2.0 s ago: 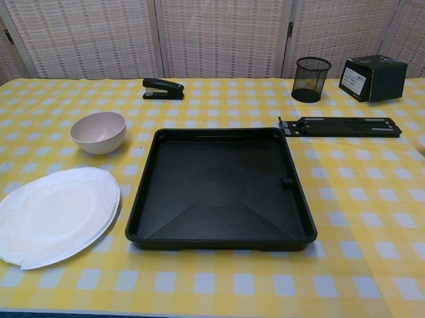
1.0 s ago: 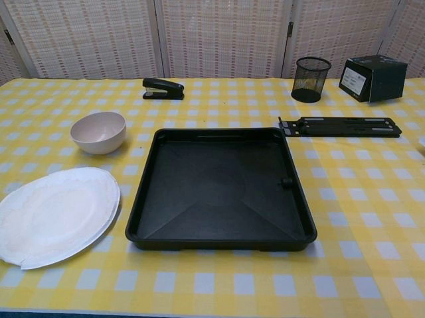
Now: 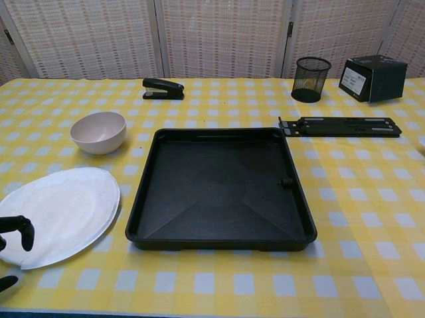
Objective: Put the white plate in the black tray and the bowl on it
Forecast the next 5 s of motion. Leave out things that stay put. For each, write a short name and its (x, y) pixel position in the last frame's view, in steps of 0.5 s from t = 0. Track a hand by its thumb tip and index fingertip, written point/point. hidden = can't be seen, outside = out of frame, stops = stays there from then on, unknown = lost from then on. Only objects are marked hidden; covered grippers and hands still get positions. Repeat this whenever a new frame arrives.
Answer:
white paper plate: (55, 217) (55, 217) (55, 217) (58, 210) (61, 202) (55, 191) (33, 169) (27, 143) (76, 134) (169, 154) (206, 173)
five-fingered robot hand: (17, 278)/(28, 250) (29, 274)/(39, 246) (38, 272)/(45, 245) (41, 258)/(45, 245) (37, 246)/(37, 239) (25, 224)/(24, 220) outside outside (29, 144)/(24, 140) (136, 163)/(135, 157) (162, 203)/(186, 172)

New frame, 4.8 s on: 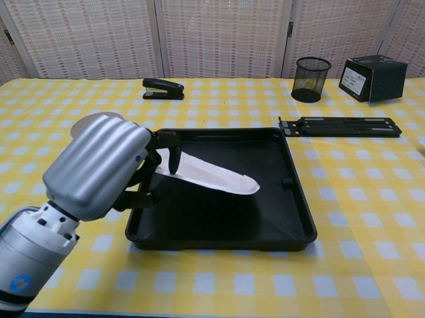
white paper plate: (199, 172) (216, 176) (225, 183) (221, 189) stops
pale pink bowl: (98, 133) (98, 133) (98, 133) (98, 133) (98, 133) (98, 133) (98, 133) (109, 131) (120, 125) (163, 132) (209, 150)
five-fingered robot hand: (153, 198)/(173, 173) (175, 211)/(205, 170) (190, 219)/(222, 158) (176, 208)/(199, 139) (134, 173)/(151, 131) (106, 146)/(114, 130) (101, 149)/(106, 134) (101, 149)/(102, 139) (107, 144)/(107, 137) (145, 155)/(147, 147) (187, 174)/(190, 167)

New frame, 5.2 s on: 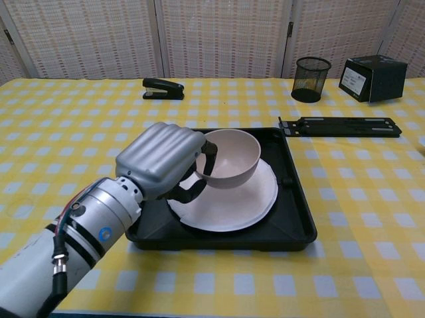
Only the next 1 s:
pale pink bowl: (226, 158) (236, 170) (239, 174)
five-fingered robot hand: (204, 182)/(207, 175) (214, 193)/(217, 186) (212, 175)/(232, 141)

